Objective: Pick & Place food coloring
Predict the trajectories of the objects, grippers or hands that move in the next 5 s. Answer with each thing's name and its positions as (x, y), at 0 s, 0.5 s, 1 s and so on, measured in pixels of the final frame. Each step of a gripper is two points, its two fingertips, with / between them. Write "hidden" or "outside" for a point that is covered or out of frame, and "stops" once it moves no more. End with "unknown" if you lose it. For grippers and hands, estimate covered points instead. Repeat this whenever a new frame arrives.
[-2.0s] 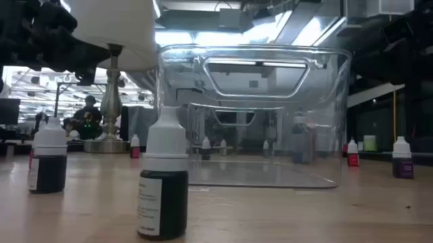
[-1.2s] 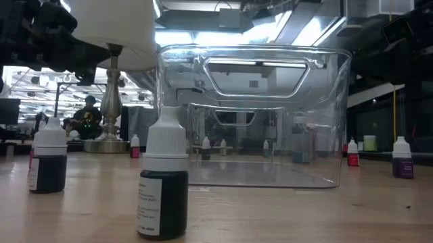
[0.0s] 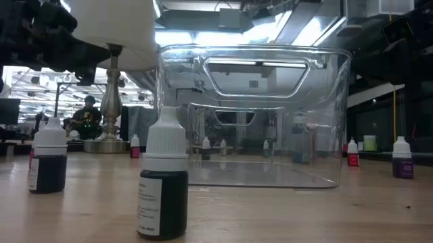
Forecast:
robot's left gripper: (110, 54)/(109, 54) (110, 54)/(109, 54) (110, 54)/(109, 54) (110, 54)/(109, 54) (110, 54)/(109, 54) (110, 54)/(109, 54) (116, 61)/(115, 61) (119, 63)/(119, 62) (119, 62)/(118, 62) (119, 63)/(119, 62) (121, 47)/(121, 47)

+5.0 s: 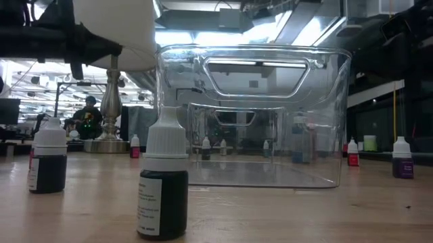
pink food coloring bottle: (135, 146) (135, 146) (135, 146) (135, 146) (135, 146) (135, 146) (135, 146) (135, 146) (146, 123) (164, 61) (186, 44)
robot's left gripper: (121, 47)/(121, 47) (120, 26)/(120, 26) (133, 12)/(133, 12) (130, 47)/(130, 46) (125, 95)/(123, 94) (136, 126)/(134, 129) (140, 142)/(139, 147) (138, 146)/(137, 148) (147, 137)/(147, 137) (166, 55)/(166, 52) (200, 18)/(201, 13)
robot's right gripper: (349, 54)/(347, 56) (342, 49)/(341, 51) (329, 16)/(329, 18) (310, 18)/(309, 20) stops

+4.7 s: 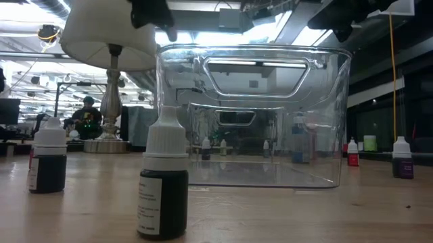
pink food coloring bottle: (170, 30) (196, 53) (222, 76) (241, 108) (247, 117) (248, 128) (246, 139) (245, 146) stops
clear plastic bin: (253, 116) (253, 116) (253, 116) (253, 116) (253, 116) (250, 117) (247, 119) stops
robot's left gripper: (172, 31)/(173, 27) (216, 20)/(217, 15) (225, 77)/(225, 75) (242, 105)/(244, 103) (247, 111)/(248, 110) (247, 142)/(248, 142) (246, 142)/(248, 143) (244, 142)/(248, 143) (236, 101)/(239, 99) (151, 4)/outside outside
robot's right gripper: (309, 20)/(308, 22) (310, 22)/(309, 24) (311, 25)/(311, 26) (311, 25)/(311, 27) (311, 25)/(311, 27) (314, 30)/(314, 32) (317, 34)/(316, 36) stops

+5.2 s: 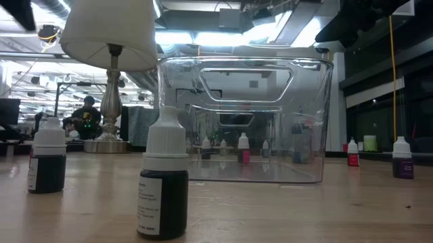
pinkish-red food coloring bottle: (38, 154) (38, 154) (38, 154) (36, 154) (35, 153) (63, 75) hidden hidden hidden (225, 84) (228, 126)
robot's left gripper: (31, 30)/(23, 21) (26, 91)/(11, 80) (61, 117)/(50, 109) (48, 151)/(32, 150) (43, 154)/(35, 154) (65, 104)/(61, 100) outside outside (189, 20)/(189, 14) (226, 87)/(225, 84) (230, 133)/(229, 132)

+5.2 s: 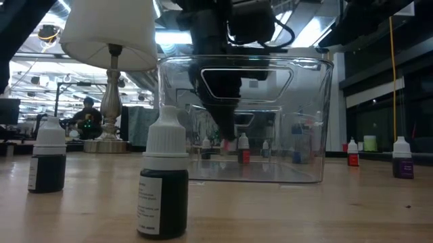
pinkish-red food coloring bottle: (229, 137) (229, 138) (231, 148) stops
robot's left gripper: (232, 140)/(231, 140) (232, 141)/(231, 141) (229, 138)/(228, 138) (220, 62)/(219, 57) outside outside (197, 16)/(199, 11) (214, 82)/(219, 78) (211, 111)/(219, 108) (201, 115)/(215, 110) (200, 117)/(218, 113)
robot's right gripper: (321, 40)/(320, 41) (321, 41)/(320, 41) (321, 41)/(320, 41) (323, 42)/(322, 43) (324, 45)/(323, 45) (324, 44)/(323, 45) (324, 44)/(323, 45) (325, 45)/(324, 46) (331, 51)/(330, 52) stops

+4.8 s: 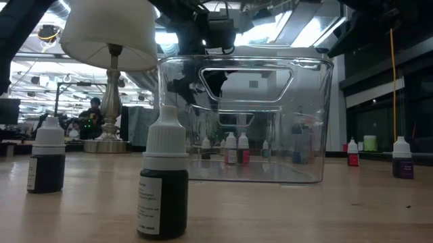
dark food coloring bottle: (206, 148) (206, 148) (206, 148) (206, 148) (206, 149) (207, 149) (219, 122) (238, 78) (224, 28) hidden (223, 26)
robot's left gripper: (199, 116)/(216, 111) (200, 126)/(218, 123) (198, 133)/(217, 131) (198, 139)/(215, 138) (201, 146)/(216, 144) (204, 146)/(213, 145) (206, 145)/(211, 144) (232, 86)/(235, 84) (223, 23)/(224, 20) outside (226, 47)/(223, 43)
robot's right gripper: (331, 51)/(330, 52) (331, 51)/(329, 52) (333, 54)/(332, 54) (334, 53)/(333, 54) (336, 54)/(335, 54) (336, 54)/(334, 55) (336, 53)/(335, 53) (338, 49)/(336, 50) (338, 50)/(336, 50) (338, 49)/(337, 50) (342, 54)/(341, 54)

